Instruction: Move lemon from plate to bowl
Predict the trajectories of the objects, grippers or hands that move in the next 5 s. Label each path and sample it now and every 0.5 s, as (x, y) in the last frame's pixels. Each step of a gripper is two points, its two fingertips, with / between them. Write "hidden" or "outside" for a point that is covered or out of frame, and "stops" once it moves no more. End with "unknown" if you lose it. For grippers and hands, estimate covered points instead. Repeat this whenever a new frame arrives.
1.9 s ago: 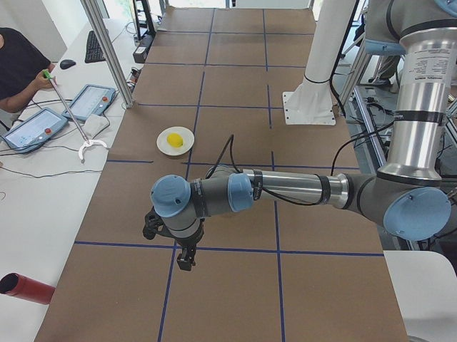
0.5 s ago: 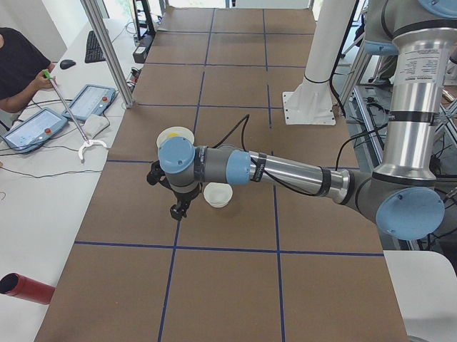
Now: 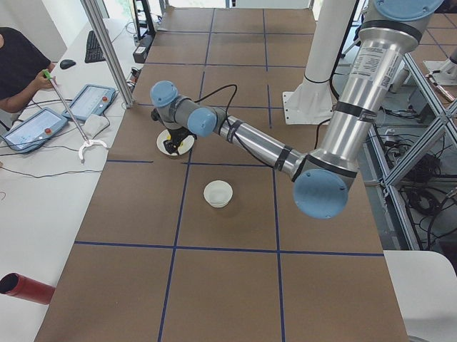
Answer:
yellow lemon: (175, 140) (175, 140) (175, 140) (175, 140) (175, 140) (174, 138) (175, 139) (192, 155) (209, 172) (223, 187) (222, 190)
black robot gripper: (170, 152)/(178, 152) (166, 141)/(174, 142) (165, 137)/(175, 135) (167, 142)/(181, 134) (167, 145)/(180, 136) (167, 144)/(179, 135) (168, 144)/(180, 136) (185, 162)/(196, 153) (201, 180)/(212, 171) (213, 196)/(224, 187) (203, 205)/(211, 197)

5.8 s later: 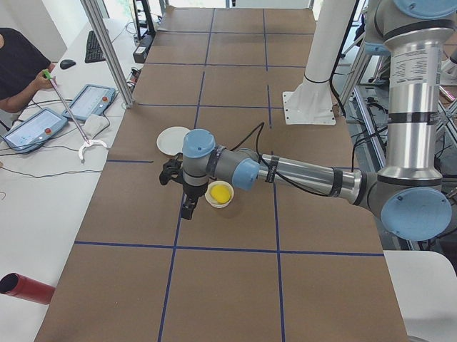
black robot gripper: (186, 219)/(191, 212) (190, 243)/(193, 236) (197, 247)/(200, 240) (205, 249)/(207, 242) stops

